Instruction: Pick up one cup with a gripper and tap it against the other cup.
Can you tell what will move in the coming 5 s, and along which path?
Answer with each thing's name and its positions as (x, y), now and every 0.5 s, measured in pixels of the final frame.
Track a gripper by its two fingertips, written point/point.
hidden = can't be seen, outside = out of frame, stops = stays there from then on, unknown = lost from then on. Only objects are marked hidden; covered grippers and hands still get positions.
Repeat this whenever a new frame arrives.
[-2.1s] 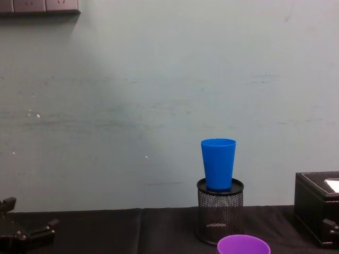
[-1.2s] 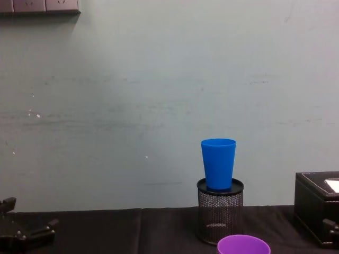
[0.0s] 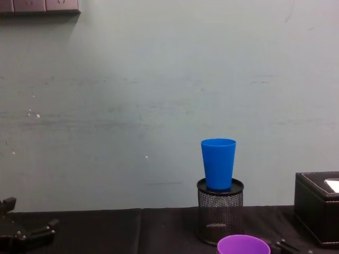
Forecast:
purple plastic cup: (244, 251) (244, 249) (244, 247) (239, 210) (235, 176) (234, 175) (234, 175) (234, 175) (234, 176) (235, 179) (236, 183)
robot's right gripper: outside/(257, 244) outside/(250, 240) outside/(246, 241) (216, 187)/(241, 174) (210, 159)/(235, 148) (210, 160)/(235, 148) (210, 160)/(235, 148) (210, 160)/(235, 148) (210, 160)/(235, 148) (210, 160)/(235, 148) (213, 167)/(238, 156)

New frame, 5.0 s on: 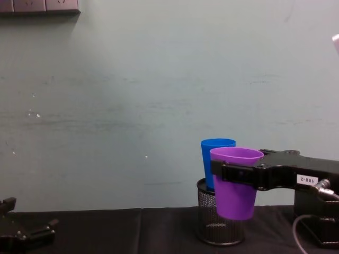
purple plastic cup: (236, 183) (230, 177) (223, 170) (221, 159) (219, 153) stops
robot's right gripper: (213, 167)/(238, 156) (208, 164)/(230, 155) (204, 156)/(225, 148) (203, 144)/(224, 137) (202, 140)/(222, 133) stops

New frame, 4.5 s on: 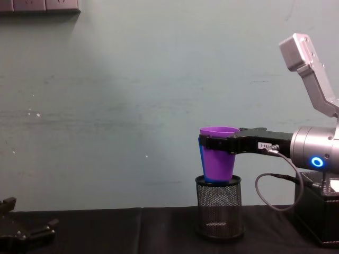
purple plastic cup: (219, 153) (219, 153) (219, 153) (219, 153) (219, 154) (219, 160) (224, 188) (247, 227) (257, 244) (257, 250) (256, 251)
robot's right gripper: (202, 140)/(222, 133) (202, 140)/(222, 133) (202, 140)/(222, 133) (202, 140)/(222, 133) (202, 140)/(222, 133) (198, 148)/(219, 141) (203, 172)/(226, 162) (226, 221)/(251, 204) outside/(259, 237) outside/(259, 239) outside/(261, 230)

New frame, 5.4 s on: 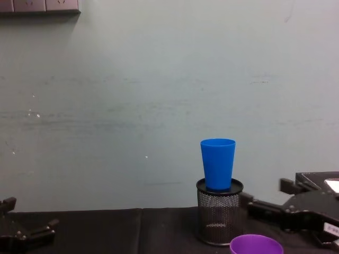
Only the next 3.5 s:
robot's right gripper: (241, 199)/(280, 184) (294, 223)/(338, 214) stops

